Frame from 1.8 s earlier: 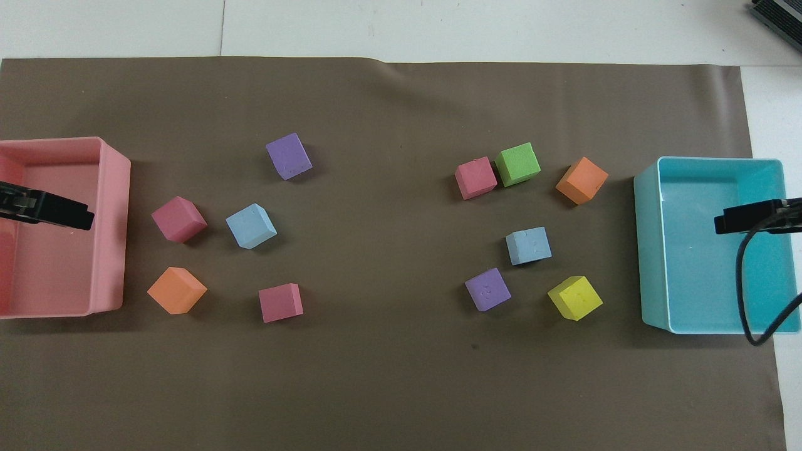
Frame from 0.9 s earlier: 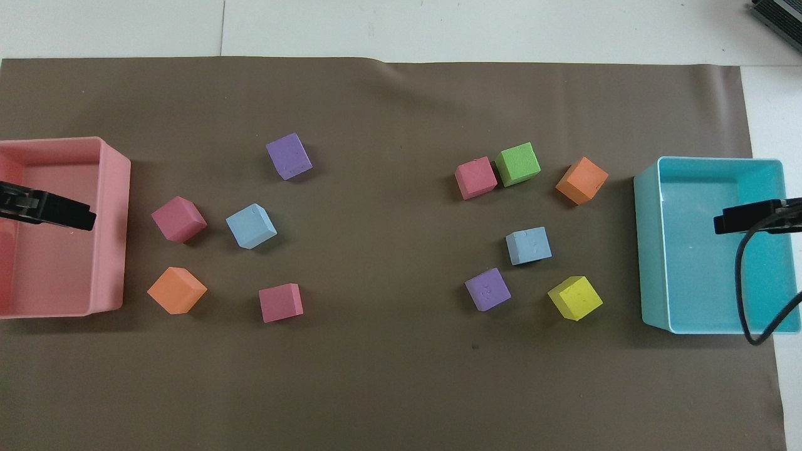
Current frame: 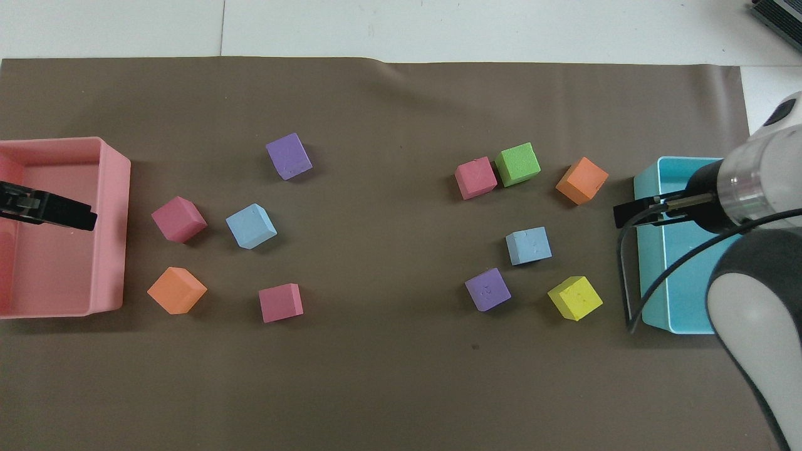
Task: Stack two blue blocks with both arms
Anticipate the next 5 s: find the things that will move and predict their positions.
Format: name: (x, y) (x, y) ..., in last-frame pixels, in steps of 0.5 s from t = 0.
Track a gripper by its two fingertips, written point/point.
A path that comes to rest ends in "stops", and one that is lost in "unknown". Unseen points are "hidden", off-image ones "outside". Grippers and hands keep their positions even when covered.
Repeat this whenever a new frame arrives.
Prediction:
light blue block: (529, 246) (529, 246) (529, 246) (529, 246) (529, 246) (529, 246) (529, 244) (530, 230) (531, 211) (497, 197) hidden
robot's right gripper: (683, 209)/(620, 218) (608, 204)/(555, 214) (576, 224)/(529, 233) (557, 239)/(514, 248) (556, 248)/(514, 256) (554, 250)/(513, 258) (543, 252)/(516, 257) (543, 240)/(516, 245) (550, 221)/(522, 226) (516, 209)/(486, 214) (439, 217)/(411, 219)

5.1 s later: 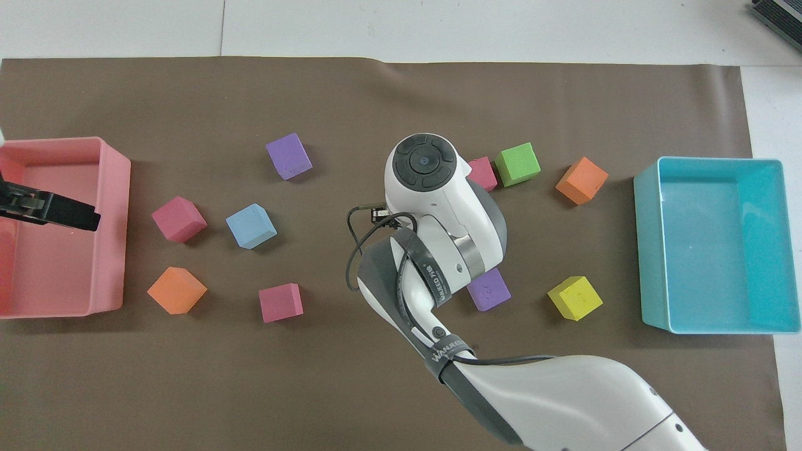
robot's left gripper: (89, 220)/(18, 208) (89, 220)/(18, 208) (89, 220)/(18, 208) (89, 220)/(18, 208) (94, 202)/(23, 189) (136, 179)/(70, 164) (157, 165)/(95, 150) (175, 189)/(124, 161) (216, 223)/(181, 186) (251, 232)/(221, 197) (257, 234)/(228, 201)
robot's right gripper: (426, 221)/(398, 223) (401, 228)/(374, 228) (404, 242)/(377, 242) (405, 244)/(378, 244) (412, 242)/(370, 242) (419, 227)/(371, 226) (455, 209)/(405, 204) (475, 206)/(436, 202) (454, 217)/(434, 214) (439, 223)/(438, 223) (434, 230)/(434, 229)

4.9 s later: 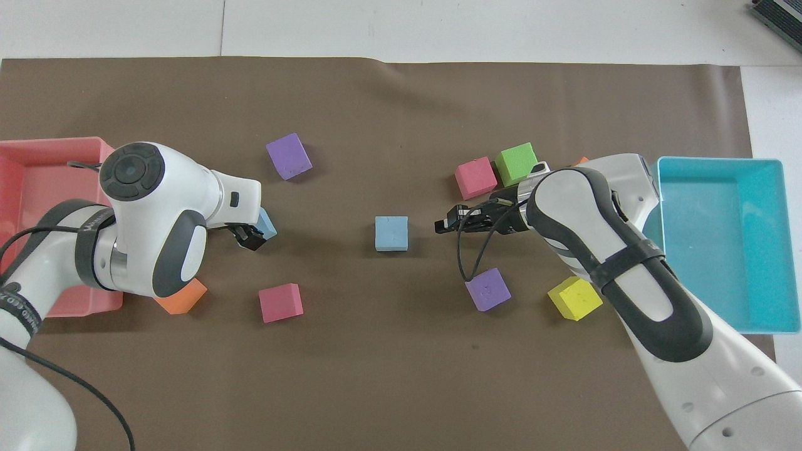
light blue block: (251, 225) (251, 225) (254, 233) (256, 227) (261, 216) (300, 207) (343, 210) (376, 218) (391, 223) stops
robot's left gripper: (255, 232)/(226, 198) (266, 240)/(238, 208) (264, 240)/(245, 221) (265, 235)/(245, 217) (266, 220)/(243, 205) (309, 208)/(281, 199) (366, 210)/(337, 206) (397, 223)/(367, 221) (405, 232)/(376, 231) stops
robot's right gripper: (437, 228)/(437, 228) (430, 234)/(430, 234) (429, 235)/(429, 235) (429, 235)/(429, 235) (424, 236)/(424, 236) stops

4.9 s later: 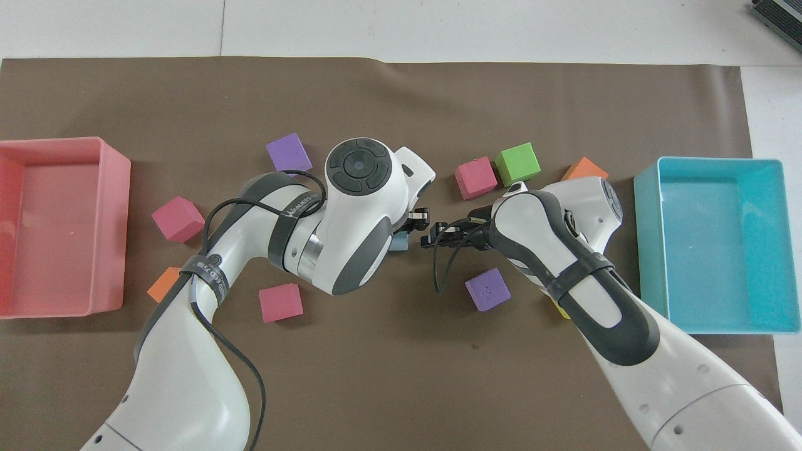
robot's left gripper: (405, 226)/(377, 227) (415, 222)/(368, 224) (414, 221)/(368, 224) (405, 203)/(356, 208) (368, 211)/(318, 214) (250, 211)/(194, 208) (119, 183)/(52, 181) (89, 211)/(16, 207) (80, 215)/(8, 211) (70, 219)/outside (70, 219)/outside
robot's right gripper: (423, 242)/(423, 242) (423, 242)/(423, 242) (423, 243)/(422, 243) (435, 231)/(435, 231) (492, 203)/(469, 206) (552, 191)/(507, 201) (610, 170)/(559, 179) (680, 186)/(622, 191) (754, 216)/(687, 219) (761, 221)/(692, 224) (766, 220)/(696, 224)

